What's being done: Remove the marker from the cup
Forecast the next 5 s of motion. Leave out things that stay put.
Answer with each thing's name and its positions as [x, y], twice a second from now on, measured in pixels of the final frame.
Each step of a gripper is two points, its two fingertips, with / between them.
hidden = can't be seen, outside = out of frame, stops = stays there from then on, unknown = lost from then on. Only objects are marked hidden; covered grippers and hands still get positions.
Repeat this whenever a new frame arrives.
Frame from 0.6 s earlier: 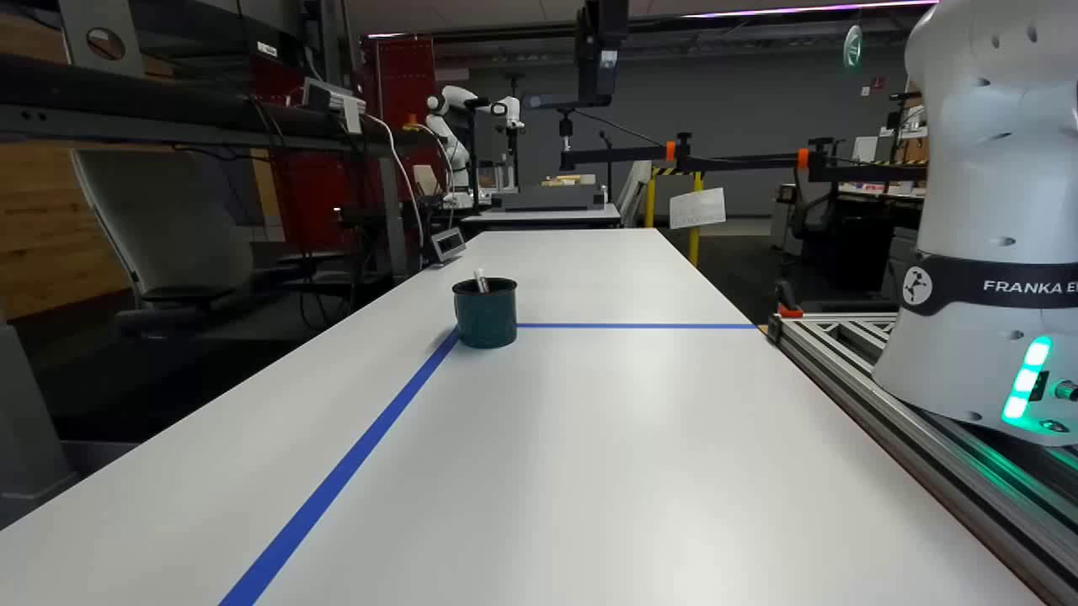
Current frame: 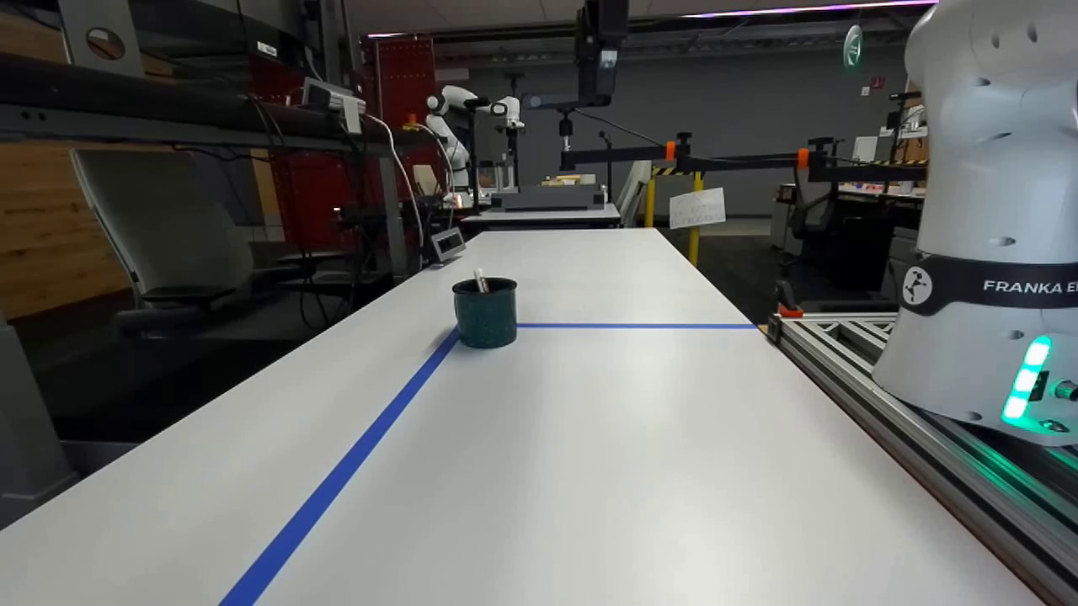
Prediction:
gripper: [587, 102]/[603, 96] [559, 135]/[558, 137] [540, 176]/[513, 183] [524, 193]/[479, 198] [508, 207]/[456, 211] [500, 221]/[447, 227] [498, 242]/[448, 247] [486, 258]/[462, 261] [488, 263]/[464, 266] [491, 269]/[469, 272] [484, 271]/[473, 273]

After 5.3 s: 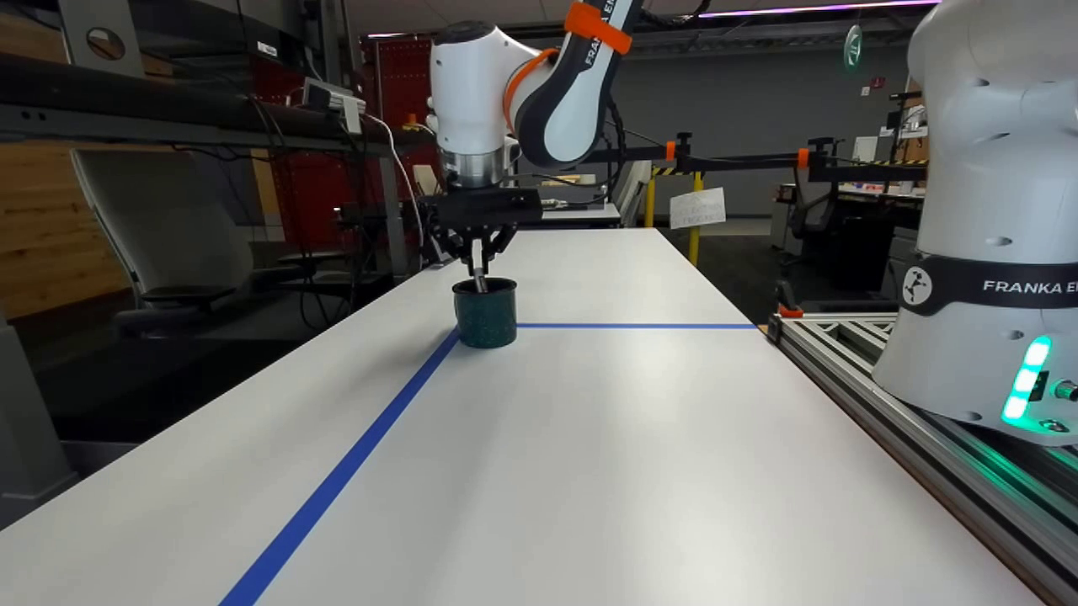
white marker with orange cap: [487, 305] [466, 267] [465, 236] [483, 261] [514, 291] [559, 331] [586, 349] [590, 357] stops
gripper: [483, 270]/[472, 272] [466, 236]/[455, 236] [465, 203]/[453, 203] [470, 220]/[457, 220] [493, 256]/[482, 260] [529, 303]/[523, 310] [551, 331]/[547, 338] [553, 344]/[549, 351] [544, 328]/[534, 350] [550, 285]/[533, 311] [580, 248]/[562, 270]

